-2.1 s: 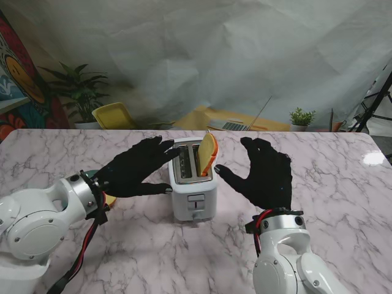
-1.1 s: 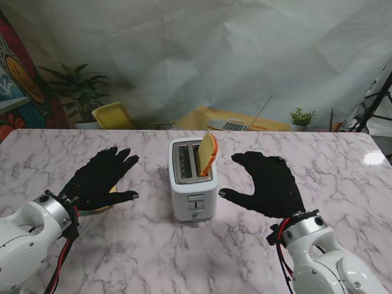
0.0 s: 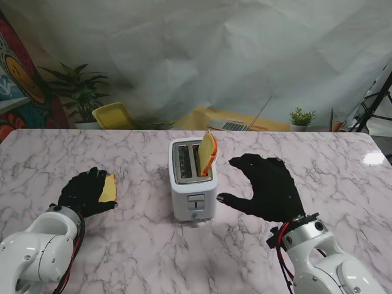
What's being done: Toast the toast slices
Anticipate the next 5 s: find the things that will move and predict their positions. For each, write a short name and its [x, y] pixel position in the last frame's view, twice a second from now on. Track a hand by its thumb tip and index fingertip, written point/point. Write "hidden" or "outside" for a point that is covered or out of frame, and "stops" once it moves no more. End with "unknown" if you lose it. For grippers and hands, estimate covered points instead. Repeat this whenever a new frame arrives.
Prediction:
left black-gloved robot hand: [116, 205]/[104, 171] [114, 208]/[103, 177] [113, 209]/[105, 181] [115, 206]/[109, 183] [115, 207]/[109, 186] [115, 210]/[110, 188] [115, 213]/[110, 189] [114, 215]/[111, 190] [110, 211]/[110, 189] [107, 205]/[111, 189] [108, 203]/[112, 190]

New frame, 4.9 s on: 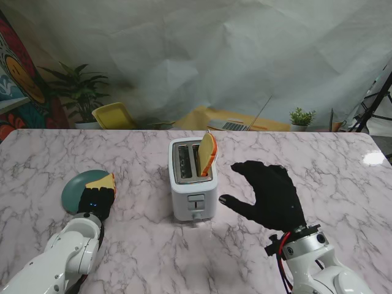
toast slice with orange crust: [100, 190] [102, 190] [100, 188] [102, 183] [111, 160] [127, 142] [130, 150] [146, 146] [152, 140] [161, 141] [167, 142]
left black-gloved robot hand: [108, 203]/[112, 190] [108, 201]/[111, 189] [108, 195]/[107, 181] [95, 175]/[93, 161] [100, 154]/[98, 138] [111, 136]/[114, 125] [117, 141]/[119, 131] [136, 138]/[134, 128] [146, 130]/[139, 123] [156, 130]/[148, 124] [162, 131]/[155, 126]
right black-gloved robot hand: [221, 199]/[232, 167] [222, 198]/[234, 166] [220, 199]/[232, 167] [217, 203]/[228, 170] [216, 207]/[225, 172] [215, 208]/[224, 173] [212, 211]/[221, 175] [209, 220]/[215, 180] [205, 235]/[205, 187] [203, 238]/[202, 188] [203, 240]/[199, 187]

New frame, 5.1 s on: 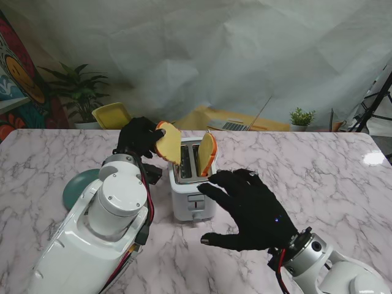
toast slice with orange crust: [168, 143] [172, 150] [175, 153] [177, 155] [177, 157] [176, 158] [176, 158] [178, 158] stops
left black-gloved robot hand: [164, 132]/[156, 126] [167, 138]/[159, 133] [170, 140]/[162, 135] [173, 143]/[165, 138] [172, 146]/[164, 141] [171, 147]/[163, 142] [173, 146]/[165, 142] [176, 144]/[169, 141] [178, 141]/[170, 138] [178, 140]/[170, 137] [180, 134]/[171, 128]
right black-gloved robot hand: [203, 240]/[198, 187] [210, 239]/[198, 190] [214, 233]/[201, 183] [215, 231]/[203, 181] [216, 231]/[204, 181] [216, 232]/[205, 182] [216, 233]/[205, 184] [217, 235]/[206, 186] [219, 236]/[208, 188] stops

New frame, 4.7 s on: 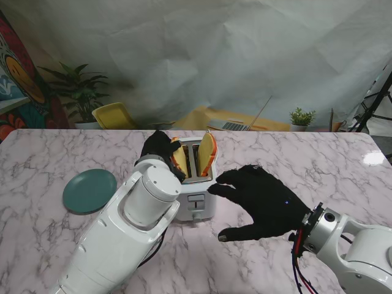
left black-gloved robot hand: [179, 143]/[171, 140] [181, 127]/[170, 118] [171, 136]/[164, 119] [152, 162]/[155, 135] [154, 176]/[164, 147] [163, 183]/[174, 156] [167, 185]/[176, 159] stops
right black-gloved robot hand: [220, 238]/[209, 189] [218, 237]/[208, 189] [217, 238]/[208, 190] [217, 240]/[209, 192] [219, 241]/[210, 193] [221, 242]/[213, 193] [220, 245]/[213, 198] [218, 250]/[209, 203] [187, 252]/[182, 211] [177, 241]/[177, 207] [176, 233]/[180, 204]

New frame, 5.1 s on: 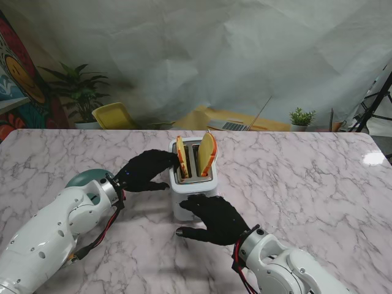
left black-gloved robot hand: [168, 187]/[179, 160] [169, 187]/[179, 161] [170, 186]/[179, 160] [170, 186]/[179, 160] [170, 186]/[179, 160] [169, 185]/[179, 160] [169, 180]/[177, 154] [166, 168]/[169, 139] [153, 170]/[151, 139] [143, 186]/[138, 156] [142, 198]/[137, 170]
right black-gloved robot hand: [177, 232]/[181, 204] [179, 231]/[182, 205] [179, 235]/[183, 212] [180, 236]/[183, 214] [178, 238]/[179, 213] [178, 233]/[179, 196] [194, 217]/[196, 174] [221, 201]/[225, 157] [239, 201]/[242, 160] [244, 206]/[248, 170] [242, 210]/[247, 176]

